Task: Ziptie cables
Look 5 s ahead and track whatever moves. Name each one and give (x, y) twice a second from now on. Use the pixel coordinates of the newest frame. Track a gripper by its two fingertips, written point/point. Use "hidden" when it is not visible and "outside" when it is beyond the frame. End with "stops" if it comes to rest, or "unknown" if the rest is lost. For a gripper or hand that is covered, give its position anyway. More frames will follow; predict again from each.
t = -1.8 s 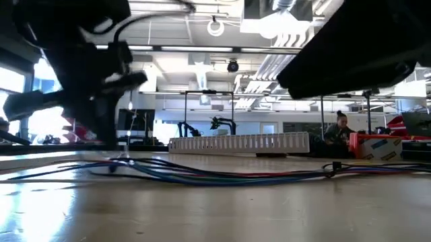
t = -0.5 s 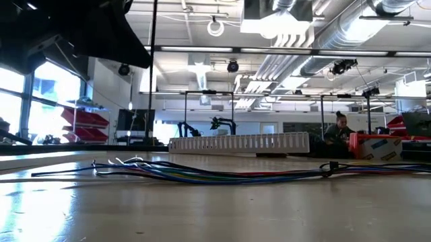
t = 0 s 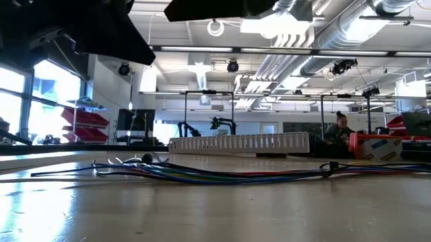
black zip tie: (152, 160) (151, 161) (155, 161) (177, 144) (178, 143) (179, 144) (179, 146) (180, 145) (182, 141) (187, 138) (238, 77)
bundle of multicoloured cables: (244, 175) (244, 175) (245, 175) (251, 169) (252, 168) (252, 168) (252, 168) (252, 167) (254, 166) (253, 165) (254, 172)
robot's left gripper: (156, 58)/(156, 58) (152, 135)/(140, 143) (180, 166)/(170, 174) (192, 154)/(192, 154) (195, 150)/(195, 150) (195, 151)/(195, 151) (196, 150)/(196, 150) (196, 149)/(196, 149) (199, 144)/(199, 144) (199, 140)/(199, 140) (200, 53)/(193, 55)
robot's right gripper: (169, 11)/(184, 5) outside/(180, 4) (191, 32)/(193, 35) (195, 90)/(198, 72) (198, 132)/(202, 112) (198, 121)/(198, 119) (189, 149)/(192, 140) (196, 129)/(201, 116) (200, 132)/(202, 124) (213, 130)/(213, 130) (272, 66)/(272, 66)

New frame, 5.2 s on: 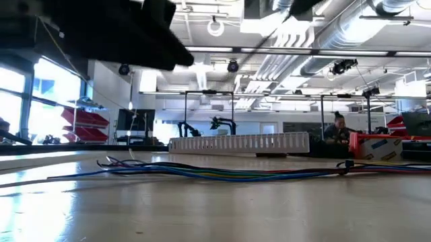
black zip tie: (265, 39) (227, 45) (262, 86) (315, 136) (355, 170) (345, 171) (370, 183) (358, 126) (378, 159) (365, 139) (346, 135)
bundle of multicoloured cables: (253, 173) (253, 173) (253, 173) (253, 173) (253, 173) (251, 155) (251, 150) (249, 146) (251, 145) (252, 141) (248, 144)
robot's left gripper: (194, 62)/(179, 65) (204, 139)/(178, 148) (206, 155)/(190, 163) (208, 186)/(192, 199) (214, 191)/(214, 192) (228, 138)/(228, 138) (229, 135)/(229, 135) (229, 127)/(229, 127) (234, 126)/(234, 126) (237, 125)/(237, 125) (250, 106)/(250, 106)
robot's right gripper: (294, 13)/(294, 13) outside outside outside outside outside outside outside outside outside outside

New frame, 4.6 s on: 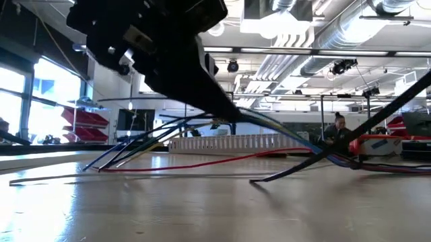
black zip tie: (360, 130) (343, 136) (325, 142) (276, 140) (257, 139) (246, 136) (226, 126) (226, 116) (224, 109) (224, 102) (223, 96)
bundle of multicoloured cables: (252, 140) (247, 145) (241, 149) (231, 163) (224, 170) (223, 166) (221, 163) stops
robot's left gripper: (241, 119)/(241, 119) (249, 105)/(249, 105) (236, 114)/(236, 114) (206, 143)/(198, 144) (184, 107)/(162, 107) (251, 98)/(240, 95) (262, 94)/(259, 93) (255, 80)/(255, 80) (244, 57)/(244, 57) (245, 43)/(245, 43) (242, 32)/(241, 32)
robot's right gripper: outside outside outside (308, 81)/(308, 81) (278, 79)/(278, 79) (284, 61)/(284, 61) (259, 61)/(259, 61) (286, 39)/(287, 46) outside outside outside

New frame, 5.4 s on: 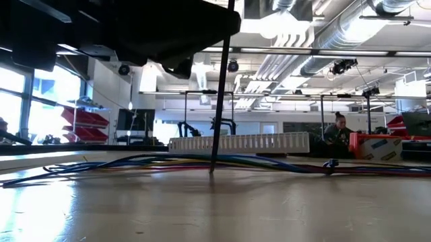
black zip tie: (222, 91) (222, 92) (222, 93) (221, 94) (219, 98) (217, 109) (215, 129) (212, 147) (209, 149) stops
robot's left gripper: (243, 24)/(243, 24) (242, 30)/(242, 30) (241, 32)/(241, 32) (241, 31)/(241, 31) (240, 29)/(240, 29) (239, 41)/(239, 41) (229, 96)/(229, 96) (228, 134)/(228, 134) (221, 146)/(221, 146) stops
robot's right gripper: outside outside outside outside outside (271, 56)/(271, 56) (241, 110)/(241, 110) (226, 146)/(229, 148) (198, 155)/(203, 163) (205, 156)/(207, 163) (203, 161)/(204, 161)

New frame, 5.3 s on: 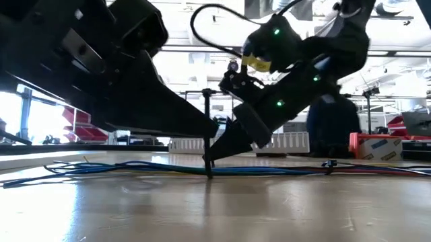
black zip tie: (208, 145) (214, 137) (220, 130) (219, 130) (219, 130) (219, 130) (217, 130) (218, 130) (215, 130) (217, 129) (218, 121)
robot's left gripper: (219, 133)/(219, 133) (213, 118)/(213, 118) (222, 120)/(222, 120) (222, 121)/(222, 121) (222, 121)/(222, 121) (222, 121)/(222, 121) (221, 121)/(221, 121) (221, 121)/(221, 121) (220, 122)/(220, 122) (224, 125)/(224, 125) (231, 108)/(231, 108)
robot's right gripper: (205, 159)/(205, 159) (218, 133)/(218, 133) (221, 113)/(221, 113) (219, 117)/(219, 117) (216, 117)/(216, 117) (217, 111)/(217, 111) (212, 109)/(212, 109) (213, 106)/(213, 106) (208, 107)/(208, 107) (211, 105)/(211, 105) (202, 101)/(202, 101)

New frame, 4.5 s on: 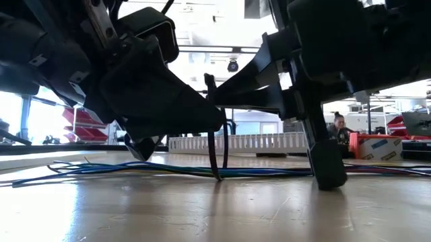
black zip tie: (217, 129) (218, 121) (216, 127) (219, 128) (222, 128) (219, 128) (219, 132) (219, 129) (219, 128) (225, 124) (234, 119)
robot's left gripper: (224, 125)/(224, 125) (231, 107)/(231, 107) (216, 126)/(216, 126) (217, 126)/(217, 126) (216, 124)/(216, 124) (209, 119)/(207, 113) (199, 122)/(196, 117) (208, 106)/(208, 106) (217, 111)/(217, 111) (218, 120)/(218, 120) (219, 117)/(219, 117)
robot's right gripper: (210, 105)/(210, 105) (202, 101)/(202, 101) (209, 98)/(209, 98) (211, 99)/(211, 99) (212, 95)/(212, 95) (208, 101)/(208, 101) (210, 101)/(210, 101) (203, 88)/(203, 88) (195, 84)/(195, 84) (204, 98)/(204, 98) (219, 97)/(212, 76)

